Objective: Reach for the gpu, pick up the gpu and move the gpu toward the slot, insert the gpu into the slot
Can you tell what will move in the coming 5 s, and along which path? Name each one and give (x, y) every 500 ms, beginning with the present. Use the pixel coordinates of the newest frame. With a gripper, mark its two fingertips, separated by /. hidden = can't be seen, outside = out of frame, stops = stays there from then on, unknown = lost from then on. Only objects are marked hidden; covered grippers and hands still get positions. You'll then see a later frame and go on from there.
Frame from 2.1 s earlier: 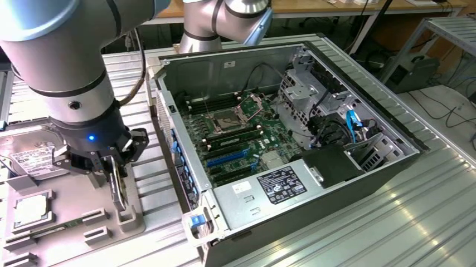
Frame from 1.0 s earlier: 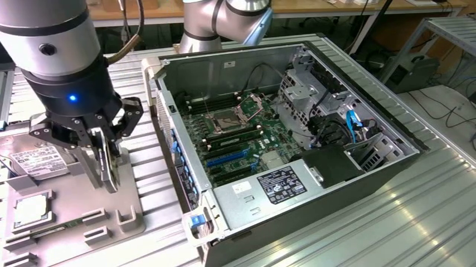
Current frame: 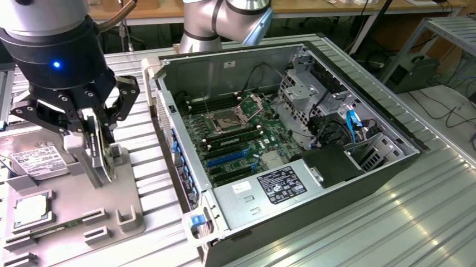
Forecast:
graphics card (gpu): (99, 146) (97, 142) (96, 139) (94, 136) (93, 132) (91, 127) (90, 122) (88, 119) (88, 117) (88, 115) (95, 113)
gripper: (109, 138)/(95, 142) (107, 136)/(93, 139) (106, 133)/(92, 136) (105, 130)/(90, 133) (104, 126)/(89, 129) (102, 121)/(86, 124) (100, 117)/(84, 120) (99, 113)/(82, 116) (97, 109)/(81, 113) (97, 109)/(81, 112) (105, 108)/(89, 111)

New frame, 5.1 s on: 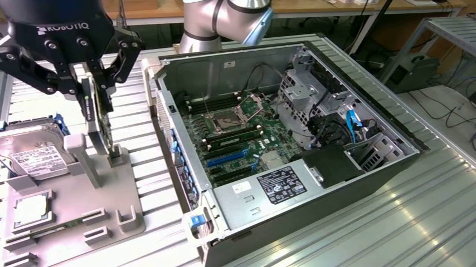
graphics card (gpu): (97, 113) (107, 110) (116, 108) (122, 107) (129, 106) (136, 104) (139, 103) (143, 102) (148, 101) (152, 100) (156, 100)
gripper: (106, 108)/(91, 111) (115, 106)/(99, 109) (127, 104)/(111, 107) (133, 103)/(118, 106) (139, 102)/(124, 105) (143, 101)/(128, 104) (146, 101)/(132, 103) (150, 100)/(136, 103) (154, 99)/(140, 102) (158, 99)/(144, 101) (161, 98)/(147, 101)

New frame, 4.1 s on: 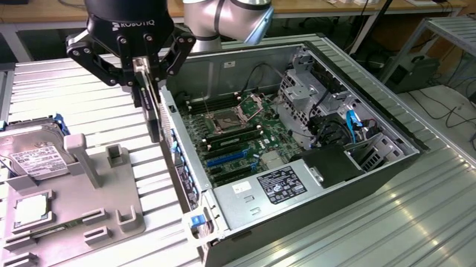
graphics card (gpu): (149, 101) (153, 100) (157, 99) (161, 99) (164, 98) (168, 97) (172, 96) (176, 95) (179, 94) (183, 94) (188, 93)
gripper: (155, 99)/(141, 102) (158, 98)/(144, 101) (162, 98)/(148, 100) (165, 97)/(151, 100) (168, 97)/(155, 99) (172, 96)/(158, 99) (176, 95)/(162, 98) (179, 95)/(166, 97) (182, 94)/(170, 97) (186, 93)/(173, 96) (190, 93)/(177, 95)

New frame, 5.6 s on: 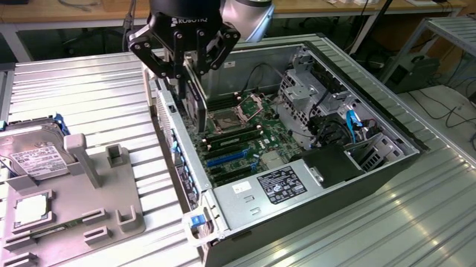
graphics card (gpu): (193, 92) (196, 91) (200, 90) (203, 90) (207, 89) (210, 88) (213, 88) (217, 87) (221, 86) (224, 85) (227, 85)
gripper: (195, 92)/(182, 94) (199, 91)/(187, 93) (203, 90)/(191, 93) (205, 90)/(193, 92) (208, 89)/(196, 92) (211, 89)/(199, 91) (214, 88)/(202, 91) (217, 88)/(205, 90) (220, 87)/(209, 90) (223, 87)/(212, 89) (226, 86)/(215, 88)

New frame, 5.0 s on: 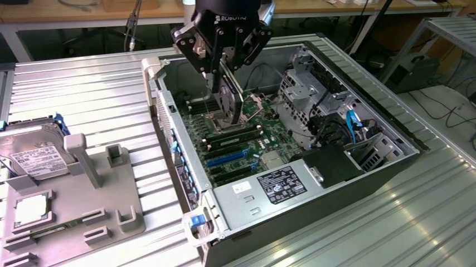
graphics card (gpu): (227, 85) (230, 84) (233, 84) (236, 83) (239, 82) (242, 81) (246, 81) (249, 80) (252, 80) (258, 78) (262, 78)
gripper: (226, 86)/(215, 88) (229, 86)/(218, 88) (232, 85)/(221, 87) (235, 85)/(224, 87) (238, 84)/(227, 86) (241, 84)/(230, 86) (244, 83)/(233, 85) (247, 82)/(237, 84) (251, 82)/(240, 84) (255, 81)/(245, 83) (260, 80)/(250, 82)

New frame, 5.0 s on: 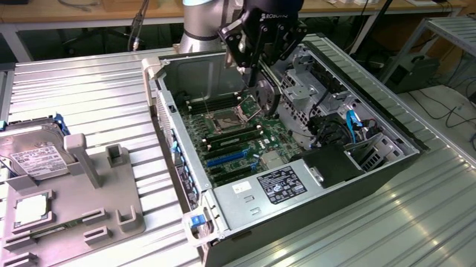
graphics card (gpu): (262, 78) (268, 76) (272, 76) (277, 75) (282, 74) (286, 73) stops
gripper: (260, 80)/(250, 82) (265, 79)/(255, 81) (270, 79)/(261, 81) (275, 78)/(266, 80) (279, 78)/(269, 80) (283, 77)/(274, 79) stops

